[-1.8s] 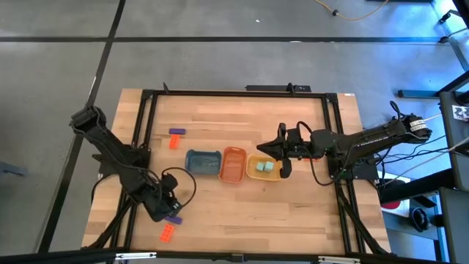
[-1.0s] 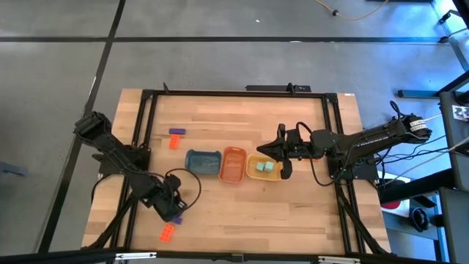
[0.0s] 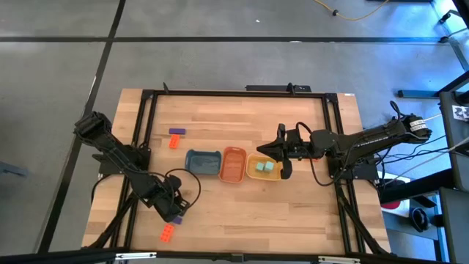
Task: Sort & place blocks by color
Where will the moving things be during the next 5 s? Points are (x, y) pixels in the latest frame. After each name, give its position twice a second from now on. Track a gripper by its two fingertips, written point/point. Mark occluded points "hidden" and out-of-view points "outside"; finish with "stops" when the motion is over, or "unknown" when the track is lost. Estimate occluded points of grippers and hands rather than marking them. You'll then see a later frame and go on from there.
mint green cube: hidden hidden hidden (185, 208) (197, 148) (201, 130) (203, 123) (204, 117) (211, 125) (218, 134) (218, 133)
robot's left gripper: (173, 200)/(180, 204) (174, 204)/(180, 208) (173, 204)/(180, 208) (176, 203)/(180, 207) (198, 147)/(200, 151) (206, 115)/(206, 121) (207, 116)/(206, 121) (207, 115)/(206, 120) (216, 129)/(215, 131) (220, 133)/(219, 135) (220, 131)/(219, 133)
robot's right gripper: (257, 149)/(257, 149) (257, 149)/(257, 149) (257, 149)/(257, 149) (257, 149)/(257, 149) (257, 149)/(257, 149) (257, 145)/(257, 145) (257, 139)/(257, 138) (244, 144)/(248, 126) (221, 146)/(223, 125) (215, 141)/(217, 122) (213, 141)/(215, 127)

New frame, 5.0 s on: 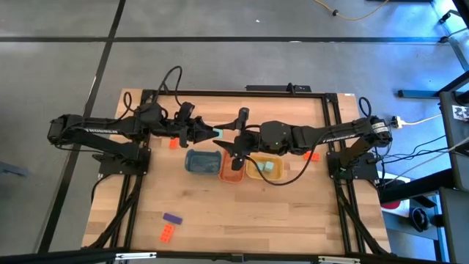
mint green cube: (218, 133) (218, 133) (243, 128) (255, 140) (264, 149) (262, 152) hidden hidden hidden hidden hidden
robot's left gripper: (220, 131)/(219, 133) (220, 130)/(219, 133) (203, 111)/(201, 117) (194, 122)/(192, 129) (196, 127)/(195, 133) (196, 132)/(196, 132) (197, 130)/(197, 130) stops
robot's right gripper: (213, 141)/(215, 127) (214, 136)/(215, 128) (239, 132)/(240, 124) (265, 146)/(267, 139) (261, 152)/(262, 145) (259, 156)/(260, 149) (258, 168)/(260, 162) (253, 174)/(255, 168) (251, 176)/(253, 170) (261, 176)/(262, 171) (259, 180)/(260, 174)

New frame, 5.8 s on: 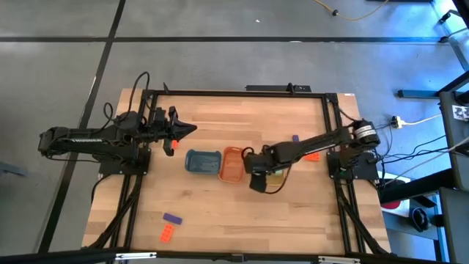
robot's left gripper: (197, 127)/(197, 127) (197, 127)/(197, 127) (197, 129)/(197, 129) (197, 130)/(197, 130) (197, 130)/(197, 130) (197, 130)/(197, 130) (196, 122)/(196, 124) (177, 118)/(184, 123) (169, 136)/(178, 137) (171, 137)/(180, 138) (172, 141)/(180, 143)
robot's right gripper: (254, 178)/(258, 167) (268, 163)/(275, 153) (268, 151)/(267, 137) (268, 150)/(267, 137) (267, 147)/(267, 140) stops

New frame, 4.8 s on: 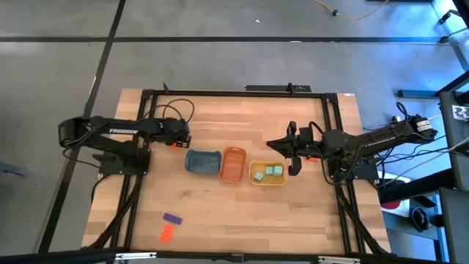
orange studded brick: (174, 142) (178, 137) (183, 134) (193, 132) (196, 131) (200, 134) (206, 146) (210, 164) stops
robot's left gripper: (172, 139)/(181, 141) (173, 142)/(180, 144) (185, 132)/(189, 134) (199, 124)/(199, 130) (200, 127)/(199, 133) (201, 129)/(201, 135) (201, 150)/(201, 157) (207, 162)/(207, 167) (210, 161)/(209, 168) (209, 156)/(209, 165) (216, 127)/(216, 137)

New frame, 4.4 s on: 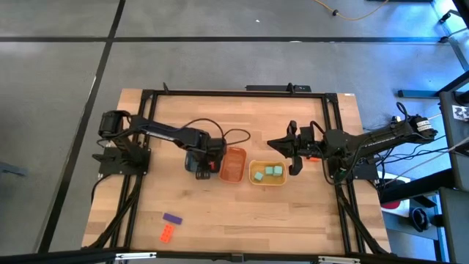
robot's left gripper: (209, 160)/(209, 169) (217, 134)/(218, 143) (195, 121)/(195, 130) (196, 131)/(196, 132) (195, 131)/(195, 131) (195, 131)/(195, 131) (195, 130)/(195, 130) (195, 129)/(195, 129) (195, 127)/(195, 127) stops
robot's right gripper: (267, 143)/(267, 143) (268, 142)/(268, 142) (268, 142)/(268, 141) (268, 142)/(268, 141) (268, 140)/(269, 138) (265, 142)/(269, 129) (279, 142)/(285, 132) (311, 164)/(318, 154) stops

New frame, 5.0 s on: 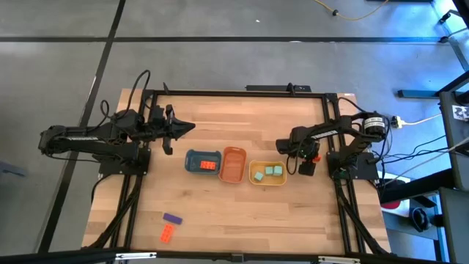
orange studded brick: (313, 158) (311, 161) (257, 164) (243, 144) stops
robot's left gripper: (195, 125)/(195, 125) (195, 125)/(195, 125) (195, 127)/(195, 127) (195, 130)/(195, 130) (195, 130)/(195, 130) (195, 128)/(195, 130) (196, 123)/(195, 131) (201, 127)/(200, 136) (212, 138)/(212, 147) (233, 145)/(233, 155) (241, 148)/(241, 158)
robot's right gripper: (313, 166)/(316, 155) (313, 163)/(314, 160) (253, 169)/(254, 165) (238, 148)/(239, 144) (239, 151)/(240, 147) stops

